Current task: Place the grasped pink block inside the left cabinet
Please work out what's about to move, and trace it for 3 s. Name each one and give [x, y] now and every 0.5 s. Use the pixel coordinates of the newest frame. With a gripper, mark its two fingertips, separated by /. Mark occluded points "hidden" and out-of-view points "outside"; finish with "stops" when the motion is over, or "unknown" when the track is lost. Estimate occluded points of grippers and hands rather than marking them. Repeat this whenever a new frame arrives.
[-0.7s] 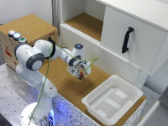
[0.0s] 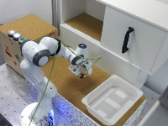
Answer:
pink block: [82, 75] [80, 75] [79, 72] [78, 61] [80, 44] [83, 34] [85, 31]
gripper: [86, 73]/[81, 70] [83, 74]/[81, 72] [82, 71]/[79, 69] [80, 58]/[77, 57] [82, 41]/[78, 41] [84, 30]/[81, 30] [88, 29]/[85, 28]

